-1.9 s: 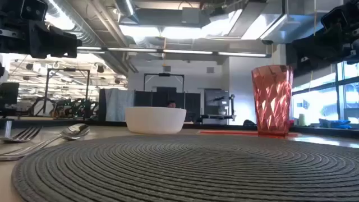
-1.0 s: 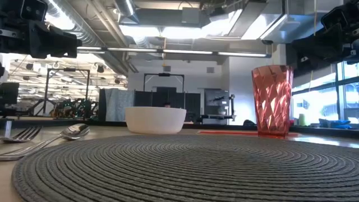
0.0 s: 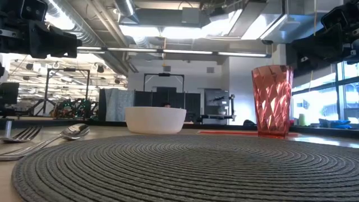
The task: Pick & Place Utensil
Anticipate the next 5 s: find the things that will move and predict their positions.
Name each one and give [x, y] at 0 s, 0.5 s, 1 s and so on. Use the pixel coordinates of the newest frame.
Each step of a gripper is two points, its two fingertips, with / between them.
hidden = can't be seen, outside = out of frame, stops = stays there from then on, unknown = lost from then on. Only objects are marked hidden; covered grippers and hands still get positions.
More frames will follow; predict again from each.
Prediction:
robot's left gripper: [79, 44]/[78, 44] [79, 44]/[78, 44] [79, 44]/[78, 44] [80, 45]/[79, 45] [87, 27]/[87, 27] [98, 24]/[98, 24] [114, 58]/[114, 58] [147, 74]/[147, 74] [145, 88]/[145, 86] [147, 107]/[146, 107] [146, 123]/[145, 124]
robot's right gripper: [297, 48]/[296, 48] [297, 48]/[296, 48] [297, 48]/[296, 48] [297, 48]/[296, 48] [297, 48]/[296, 48] [297, 43]/[296, 44] [299, 27]/[298, 27] [297, 30]/[297, 30] [298, 35]/[297, 35] stops

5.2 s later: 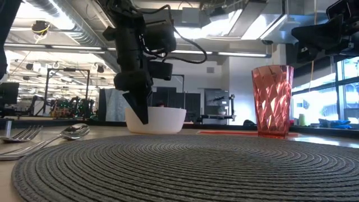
white bowl: [155, 120] [154, 100] [183, 76] [213, 96] [230, 110] [231, 116] [232, 120] stops
robot's left gripper: [146, 122]/[146, 123] [156, 99]/[156, 99] [187, 69]/[187, 69] [228, 87]/[228, 87] [226, 119]/[226, 119] [229, 118]/[230, 118] [237, 76]/[244, 60] outside [147, 20]/[147, 20] [130, 28]/[130, 28] [131, 37]/[131, 37]
robot's right gripper: [298, 35]/[297, 35] [298, 35]/[297, 35] [298, 32]/[297, 32] [294, 33]/[294, 33] [292, 41]/[291, 42] [289, 43]/[289, 43] [289, 45]/[289, 45] [290, 44]/[289, 44] [295, 51]/[294, 52] [293, 53]/[292, 54] [292, 54]/[292, 54]

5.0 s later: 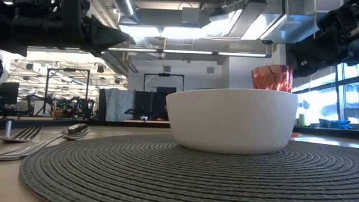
robot's left gripper: [131, 37]/[131, 37] [131, 44]/[131, 44] [114, 27]/[114, 26] [115, 29]/[115, 29] [108, 22]/[108, 22] [103, 35]/[103, 35] [99, 21]/[99, 21] [105, 49]/[105, 49] [105, 52]/[105, 52] [105, 51]/[105, 50] [105, 49]/[105, 49]
robot's right gripper: [292, 54]/[292, 54] [291, 54]/[291, 54] [292, 53]/[292, 54] [294, 53]/[294, 54] [295, 53]/[294, 54] [300, 47]/[299, 48] [299, 32]/[298, 33] [282, 17]/[281, 18] [267, 15]/[267, 16] [279, 15]/[277, 24] [290, 21]/[285, 31]

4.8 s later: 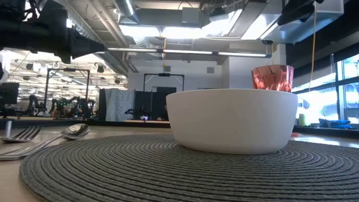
red faceted cup: [273, 100] [273, 100] [273, 100] [273, 100] [273, 100] [273, 100] [273, 100] [273, 100] [272, 91] [271, 75] [287, 73]
robot's right gripper: [287, 15]/[282, 26] [289, 20]/[284, 30] [281, 51]/[275, 54] [288, 55]/[280, 61] [283, 64]/[274, 69] [282, 65]/[273, 70] [283, 65]/[273, 70] [286, 63]/[275, 69] [286, 77]/[278, 80] [280, 69]/[280, 70] [302, 49]/[301, 50]

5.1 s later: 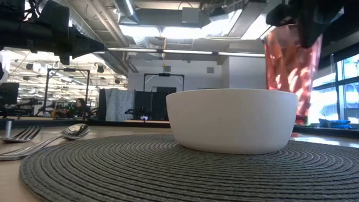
red faceted cup: [291, 74] [302, 88] stops
robot's left gripper: [105, 47]/[105, 47] [105, 47]/[105, 47] [105, 47]/[105, 47] [105, 47]/[105, 47] [105, 47]/[105, 47] [105, 47]/[105, 47] [104, 48]/[104, 48] [105, 52]/[105, 52] [106, 57]/[106, 57] [162, 59]/[162, 59] [222, 110]/[226, 107]
robot's right gripper: [307, 52]/[306, 52] [318, 65]/[317, 65] [320, 66]/[313, 67] [332, 60]/[307, 68] outside outside outside outside outside outside outside

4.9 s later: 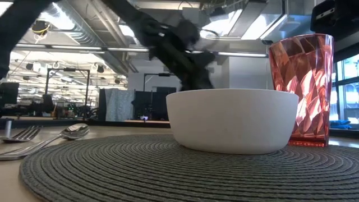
red straw: hidden hidden hidden hidden hidden [216, 64] [205, 44] [190, 19] [196, 21] [197, 13] [197, 13]
robot's left gripper: [216, 100]/[218, 99] [212, 128]/[217, 128] [205, 141]/[209, 142] [206, 142]/[207, 142] [202, 122]/[202, 122] [188, 76]/[188, 76] [189, 42]/[189, 42] [176, 37]/[176, 37] [190, 35]/[190, 35] [193, 24]/[193, 24] [193, 27]/[193, 27]

